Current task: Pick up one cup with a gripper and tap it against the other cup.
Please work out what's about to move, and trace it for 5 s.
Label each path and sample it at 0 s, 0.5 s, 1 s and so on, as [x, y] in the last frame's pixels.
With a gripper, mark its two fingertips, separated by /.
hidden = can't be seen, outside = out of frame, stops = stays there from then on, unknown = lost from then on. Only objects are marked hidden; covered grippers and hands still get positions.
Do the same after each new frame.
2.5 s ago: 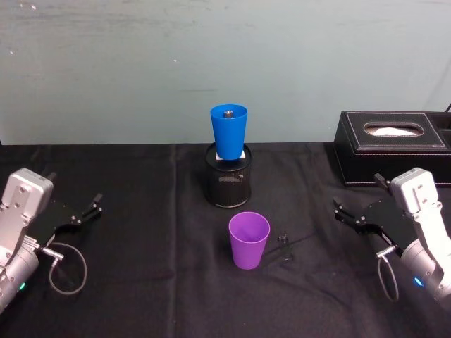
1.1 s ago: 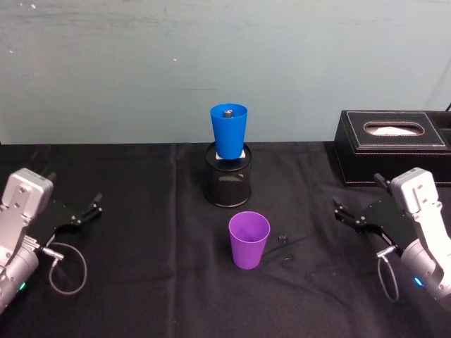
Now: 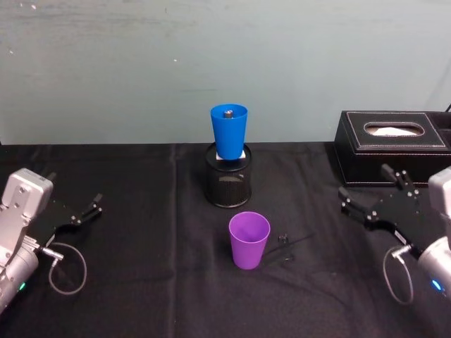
purple plastic cup: [249, 239] [249, 239] [249, 239] [249, 239] [249, 239] [249, 239] [249, 237] [249, 232] [249, 227] [248, 214] [247, 196]
robot's right gripper: [341, 193]/[381, 171] [301, 260]/[333, 229] [270, 273]/[300, 241] [247, 260]/[277, 230] [231, 249]/[262, 221] [229, 240]/[261, 214] [228, 240]/[259, 215] [230, 237]/[256, 217] [231, 232]/[255, 212] [231, 201]/[256, 182] [227, 180]/[253, 159]

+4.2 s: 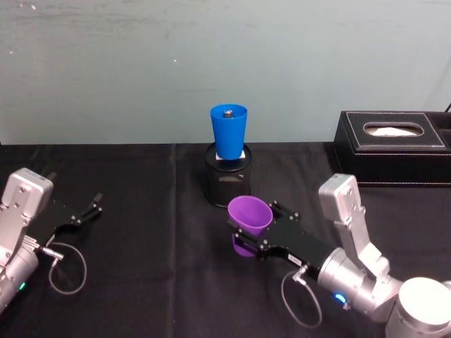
purple plastic cup: [249, 225] [248, 207] [246, 188] [246, 182] stops
robot's right gripper: [230, 222]/[254, 202] [230, 189]/[256, 169] [226, 178]/[251, 157] stops

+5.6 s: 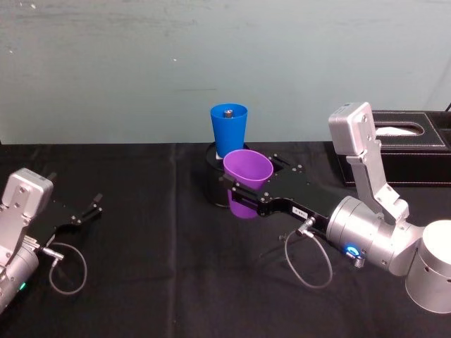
purple plastic cup: [247, 182] [247, 182] [247, 182] [247, 182] [247, 182] [247, 182] [245, 183] [237, 161] [234, 144] [235, 137] [237, 130]
robot's right gripper: [226, 180]/[252, 159] [226, 180]/[252, 159] [226, 180]/[252, 159] [226, 180]/[252, 159] [226, 180]/[252, 159] [226, 180]/[252, 159] [224, 179]/[250, 159] [217, 156]/[244, 140] [215, 137]/[242, 123] [221, 126]/[248, 113] [220, 122]/[247, 109]

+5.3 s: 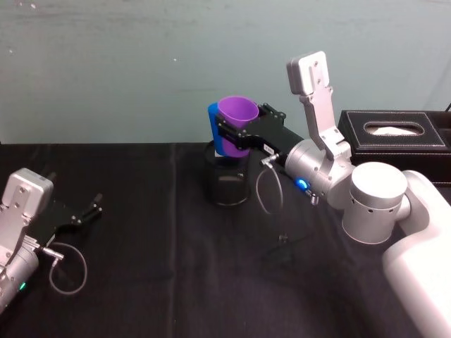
purple plastic cup: [237, 125] [237, 120] [235, 115] stops
blue plastic cup: [227, 128] [225, 125] [222, 123] [215, 125] stops
robot's right gripper: [218, 118]/[246, 105] [218, 112]/[246, 100] [217, 107]/[244, 95] stops

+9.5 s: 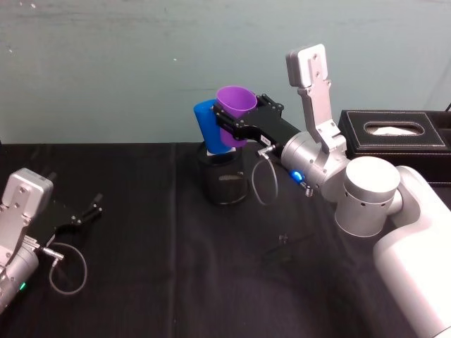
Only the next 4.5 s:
purple plastic cup: [235, 115] [237, 129] [248, 142] [245, 151] [243, 160] [242, 178] [247, 209] [246, 228] [246, 233] [247, 237]
blue plastic cup: [215, 125] [219, 127] [229, 131] stops
robot's right gripper: [217, 108]/[244, 96] [220, 122]/[247, 110] [230, 135]/[257, 122] [227, 145]/[254, 132] [224, 148]/[251, 134] [223, 177]/[249, 160] [228, 208]/[255, 189] [227, 227]/[253, 208] [227, 234]/[252, 215] [229, 236]/[254, 217]

